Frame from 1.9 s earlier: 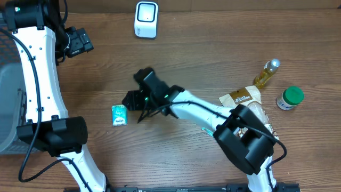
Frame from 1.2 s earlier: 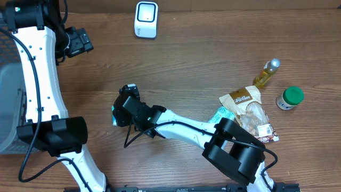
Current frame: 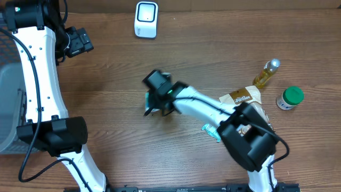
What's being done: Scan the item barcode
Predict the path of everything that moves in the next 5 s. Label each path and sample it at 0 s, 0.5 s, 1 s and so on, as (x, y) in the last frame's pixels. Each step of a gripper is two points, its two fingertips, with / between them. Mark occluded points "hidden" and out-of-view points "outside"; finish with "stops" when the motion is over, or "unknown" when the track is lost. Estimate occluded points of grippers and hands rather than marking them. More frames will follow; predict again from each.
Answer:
small teal tissue pack: (152, 102) (160, 111) (163, 112) (165, 110) (165, 106) (177, 107) (175, 109) (174, 106) (174, 102) (175, 91) (183, 53)
robot's right gripper: (158, 101)/(158, 101) (164, 114)/(179, 112) (167, 112)/(175, 112) (170, 112)/(170, 112) (171, 106)/(171, 106) (182, 108)/(182, 108) (180, 110)/(180, 110) (179, 107)/(179, 107) (179, 108)/(179, 108) (182, 100)/(182, 100) (200, 82)/(200, 82)

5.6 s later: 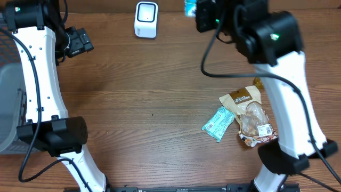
small teal tissue pack: (192, 6) (167, 4) hidden hidden (144, 9) (145, 9) (149, 9) hidden hidden (209, 88) (210, 90)
brown and beige snack pouch: (250, 115) (250, 115) (250, 115) (250, 115) (250, 115) (250, 115) (250, 115) (250, 115) (250, 115) (253, 117) (266, 127)
robot's right gripper: (199, 4)/(199, 4) (171, 5)/(171, 5) (160, 9)/(160, 9) (150, 8)/(150, 7) (146, 16)/(146, 16) (145, 10)/(145, 10) (152, 3)/(152, 3) outside (194, 78)/(194, 77) (218, 102)/(226, 100) (218, 111)/(241, 104)

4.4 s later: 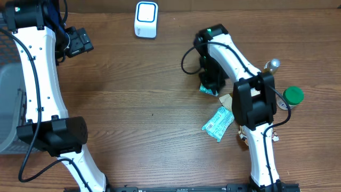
brown and beige snack pouch: (250, 115) (263, 125) (266, 127) stops
robot's right gripper: (216, 95)/(218, 94) (218, 112)/(241, 105) (209, 77)/(234, 72) (194, 77)/(216, 75) (205, 94)/(229, 91) (200, 83)/(222, 80) (195, 69)/(218, 66) (195, 69)/(218, 66) (195, 69)/(218, 66) (196, 65)/(219, 63) (212, 35)/(244, 29)

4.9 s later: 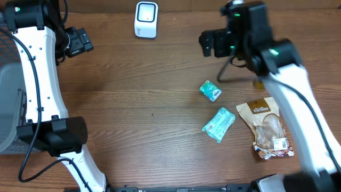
robot's left gripper: (60, 63)/(89, 51) (60, 63)/(89, 51) (60, 63)/(89, 51) (60, 63)/(89, 51) (60, 63)/(89, 51) (60, 63)/(89, 51) (60, 63)/(89, 51) (60, 63)/(89, 51) (62, 63)/(91, 50) (46, 70)/(87, 57) (40, 91)/(80, 76)
robot's right gripper: (205, 39)/(234, 33) (255, 63)/(295, 52) (286, 123)/(330, 113) (270, 108)/(308, 101) (252, 107)/(285, 98) (236, 109)/(263, 103) (234, 111)/(261, 106) stops

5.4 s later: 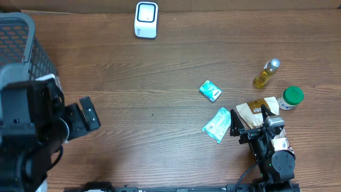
robot's left gripper: (58, 120)/(94, 107) (73, 99)/(103, 90) (65, 93)/(98, 94) (73, 103)/(103, 104) (82, 106)/(109, 105) (88, 113)/(115, 111) stops

